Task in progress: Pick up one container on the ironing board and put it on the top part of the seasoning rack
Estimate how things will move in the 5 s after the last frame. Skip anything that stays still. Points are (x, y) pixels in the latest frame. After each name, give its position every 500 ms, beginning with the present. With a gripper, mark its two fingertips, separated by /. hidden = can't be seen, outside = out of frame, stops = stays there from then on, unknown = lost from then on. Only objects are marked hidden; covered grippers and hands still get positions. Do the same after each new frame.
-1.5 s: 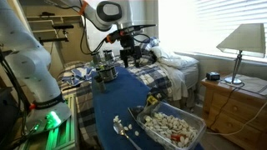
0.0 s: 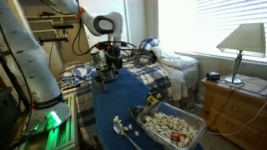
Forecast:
glass spice jar with dark lid: (101, 85) (101, 85) (101, 85) (101, 85) (101, 85) (101, 85) (101, 86) (102, 83) (103, 75) (104, 67) (105, 62)
gripper: (117, 74)/(110, 71) (110, 77)/(104, 73) (107, 79)/(102, 74) (105, 81)/(100, 76) (103, 83)/(100, 79) (102, 84)/(98, 78) (101, 84)/(98, 81) (101, 83)/(99, 80) (104, 75)/(102, 72) (104, 63)/(102, 61) (105, 61)/(102, 59)

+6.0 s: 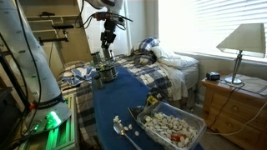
glass spice jar with dark lid: (106, 53) (106, 53) (106, 54) (106, 56) (106, 57) stops
gripper: (107, 49)/(103, 48) (108, 48)/(104, 47) (108, 50)/(103, 49) (107, 51)/(103, 50) (107, 52)/(103, 51) (107, 53)/(103, 52) (108, 54)/(103, 53) (108, 54)/(103, 53) (110, 54)/(102, 52) (111, 52)/(102, 50) (113, 45)/(103, 45)

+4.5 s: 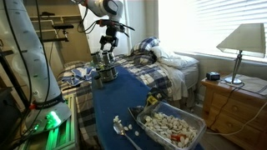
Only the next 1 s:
gripper: (111, 52)/(102, 50) (113, 44)/(104, 45) (116, 33)/(107, 36)

